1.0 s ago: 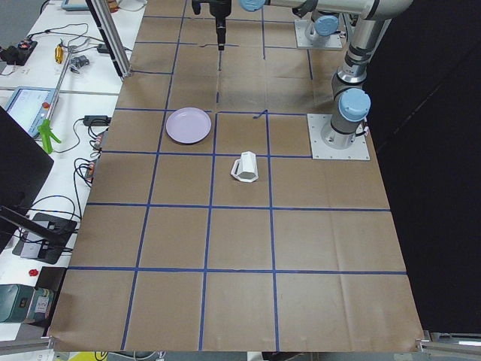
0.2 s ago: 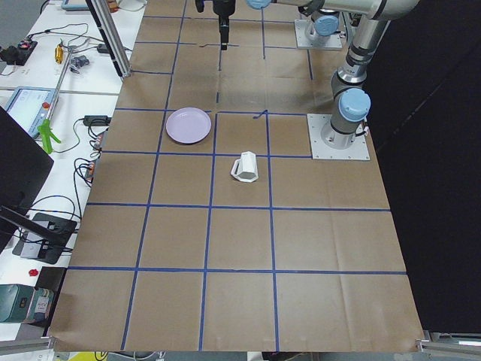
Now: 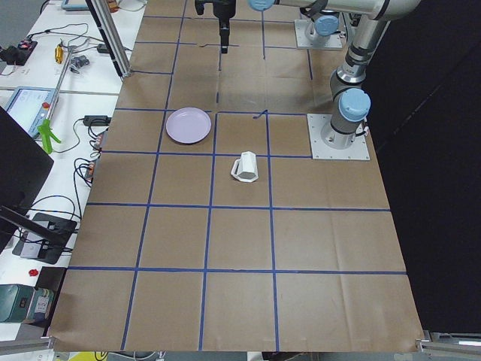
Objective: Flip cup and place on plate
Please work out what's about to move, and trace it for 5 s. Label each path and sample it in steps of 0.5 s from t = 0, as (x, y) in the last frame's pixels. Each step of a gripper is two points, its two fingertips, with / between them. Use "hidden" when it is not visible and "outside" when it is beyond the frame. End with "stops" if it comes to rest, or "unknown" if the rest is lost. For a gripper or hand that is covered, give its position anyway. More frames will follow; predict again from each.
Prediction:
white faceted cup: (246, 167) (246, 167) (246, 167) (246, 167) (246, 167) (246, 167) (246, 167) (246, 167) (245, 167) (245, 166) (247, 150)
black robot gripper: (225, 53)/(225, 49) (233, 96)/(233, 91) (242, 136)/(241, 130) (250, 167)/(250, 161) (251, 168)/(250, 166) (251, 167)/(250, 170) (252, 166)/(251, 172) (251, 167)/(251, 172) (250, 168)/(250, 172) (250, 168)/(249, 172) (251, 152)/(250, 155)

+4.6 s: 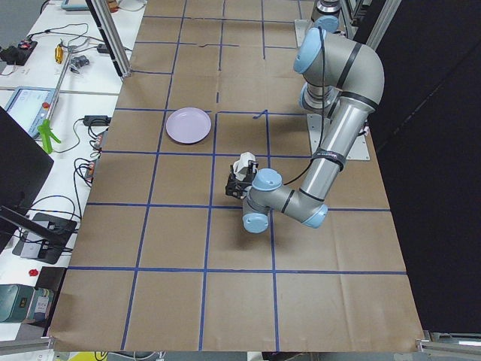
white faceted cup: (245, 166) (248, 147) (250, 127) (232, 100) (208, 88) (192, 90) (180, 101) (178, 113) (181, 119) stops
black robot gripper: (250, 168)/(249, 171) (251, 149)/(251, 152) (252, 129)/(252, 132) (236, 102)/(236, 100) (213, 82)/(213, 80) (196, 81)/(196, 79) (184, 92)/(184, 89) (182, 105)/(182, 103) (185, 111)/(185, 108) (184, 109)/(183, 104) (194, 93)/(193, 88)

